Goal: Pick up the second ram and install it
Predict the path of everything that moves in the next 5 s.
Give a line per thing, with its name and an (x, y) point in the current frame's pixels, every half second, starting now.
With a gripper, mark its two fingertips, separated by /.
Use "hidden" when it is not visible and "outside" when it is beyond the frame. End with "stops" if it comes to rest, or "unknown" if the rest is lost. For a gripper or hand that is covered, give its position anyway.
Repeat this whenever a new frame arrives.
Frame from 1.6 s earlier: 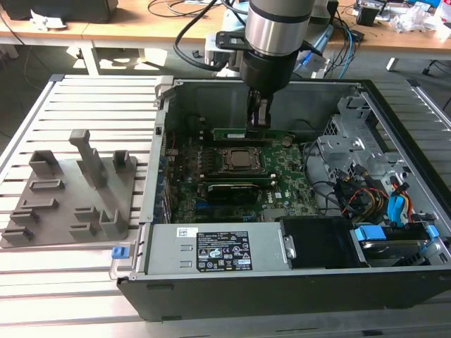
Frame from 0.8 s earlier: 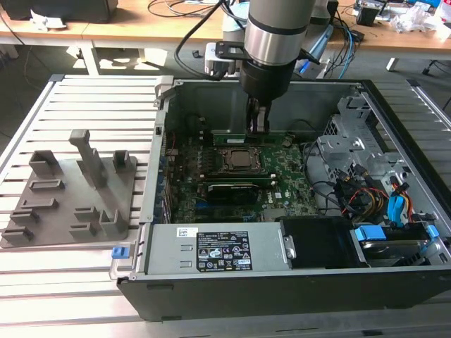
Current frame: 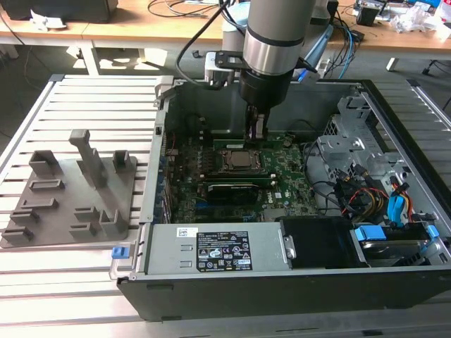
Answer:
green RAM stick: (248, 145) (246, 151) (244, 156) (242, 161) (240, 167) (239, 170) stops
gripper: (247, 151)/(247, 153) (247, 154)/(247, 155) (246, 159)/(246, 160) (243, 164)/(243, 166) (240, 171)/(240, 173) (239, 177)/(239, 178) stops

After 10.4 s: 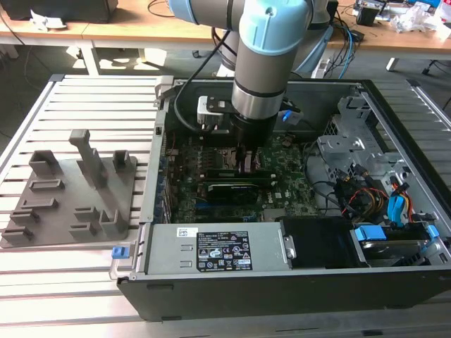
gripper: (239, 180)/(240, 182) (239, 181)/(239, 182) (239, 179)/(239, 184) (240, 167)/(240, 171) (240, 166)/(240, 167) (240, 166)/(240, 166) (243, 167)/(243, 168) (257, 173)/(257, 173) (266, 176)/(266, 176) (258, 175)/(258, 175) (239, 175)/(239, 176)

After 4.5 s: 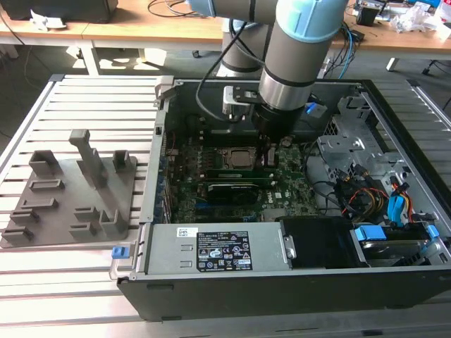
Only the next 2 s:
gripper: (258, 175)/(258, 175) (239, 175)/(239, 176) (220, 176)/(220, 177) (216, 179)/(216, 179) (222, 177)/(222, 177)

